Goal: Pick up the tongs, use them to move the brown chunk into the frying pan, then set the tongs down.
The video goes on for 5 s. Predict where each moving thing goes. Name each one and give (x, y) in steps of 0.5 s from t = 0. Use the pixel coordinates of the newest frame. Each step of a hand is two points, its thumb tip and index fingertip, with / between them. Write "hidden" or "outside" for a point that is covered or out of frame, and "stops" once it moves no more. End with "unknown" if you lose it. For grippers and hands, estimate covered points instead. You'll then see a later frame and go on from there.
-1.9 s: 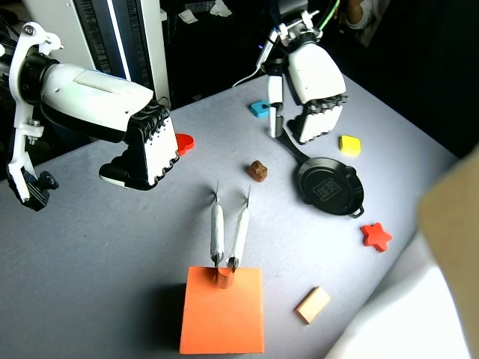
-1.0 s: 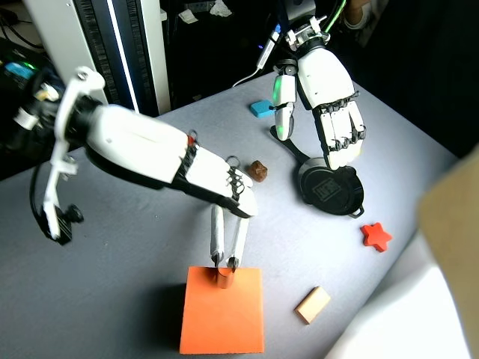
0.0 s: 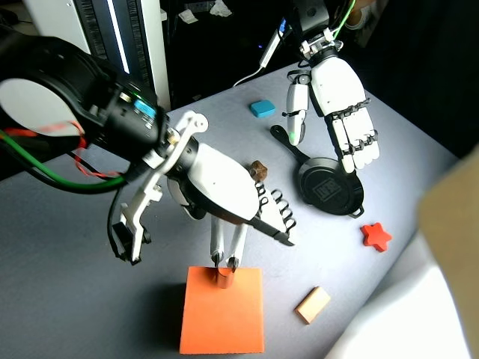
white-handled metal tongs: (228, 237) (228, 237) (228, 237) (228, 237) (228, 237) (223, 237) (225, 220) (217, 204) (212, 185) (221, 178) (226, 177)
large orange block: (222, 310) (222, 310) (222, 310) (222, 310) (222, 310) (216, 315) (209, 318) stops
left robot hand: (201, 215)/(284, 224) (200, 223)/(282, 234) (199, 231)/(281, 243) (198, 239)/(278, 251) (201, 242)/(273, 261) (202, 242)/(255, 258) (204, 234)/(249, 253) (198, 221)/(241, 239) (193, 198)/(236, 216) (203, 189)/(244, 207) (209, 188)/(248, 205)
right robot hand: (294, 144)/(349, 172) (292, 145)/(346, 173) (291, 145)/(343, 173) (291, 145)/(343, 174) (292, 145)/(344, 173) (292, 145)/(344, 173) (293, 146)/(342, 173) (293, 146)/(345, 173) (293, 146)/(346, 173) (303, 148)/(354, 173) (311, 149)/(360, 172)

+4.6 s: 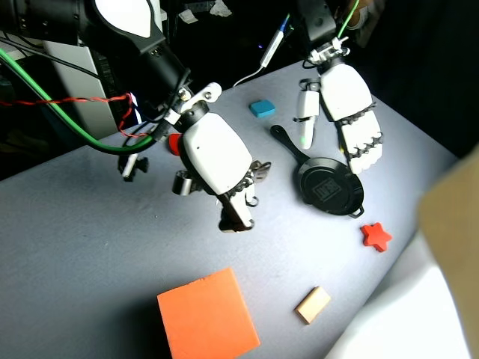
white-handled metal tongs: (224, 177) (227, 178) (230, 178) (233, 178) (232, 178) (232, 178) (233, 177) (233, 176) (236, 172) (244, 170) (275, 177)
brown chunk: (257, 171) (257, 171) (257, 171) (257, 171) (257, 171) (257, 171) hidden hidden (268, 171) (277, 173) (296, 180)
left robot hand: (206, 188)/(246, 206) (210, 188)/(248, 205) (213, 188)/(251, 205) (216, 188)/(252, 205) (216, 188)/(250, 205) (216, 188)/(248, 204) (216, 188)/(242, 201) (217, 187)/(237, 198) (217, 182)/(232, 193) (222, 179)/(237, 193) (253, 188)/(269, 206)
right robot hand: (305, 148)/(356, 173) (312, 149)/(362, 172) (319, 150)/(368, 171) (324, 150)/(372, 171) (321, 150)/(370, 171) (319, 150)/(367, 171) (319, 150)/(367, 170) (319, 150)/(367, 170) (319, 150)/(368, 170) (320, 150)/(369, 170) (327, 151)/(376, 169)

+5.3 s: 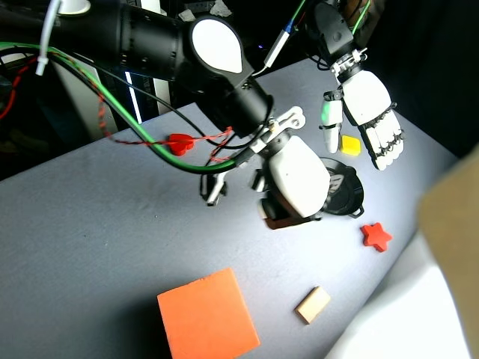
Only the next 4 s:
white-handled metal tongs: (299, 180) (300, 178) (291, 177) (282, 176) (258, 180) (224, 188) (223, 198) (217, 202) (211, 198)
left robot hand: (278, 193)/(294, 207) (282, 191)/(299, 203) (273, 190)/(297, 206) (265, 189)/(295, 210) (241, 194)/(274, 212) (207, 203)/(240, 214) (204, 209)/(252, 222) (198, 207)/(253, 215) (164, 206)/(197, 223)
right robot hand: (332, 153)/(380, 169) (336, 153)/(385, 168) (333, 152)/(382, 169) (330, 152)/(378, 169) (311, 149)/(359, 170) (282, 145)/(329, 172) (279, 146)/(326, 173) (277, 146)/(326, 174) (265, 142)/(302, 171)

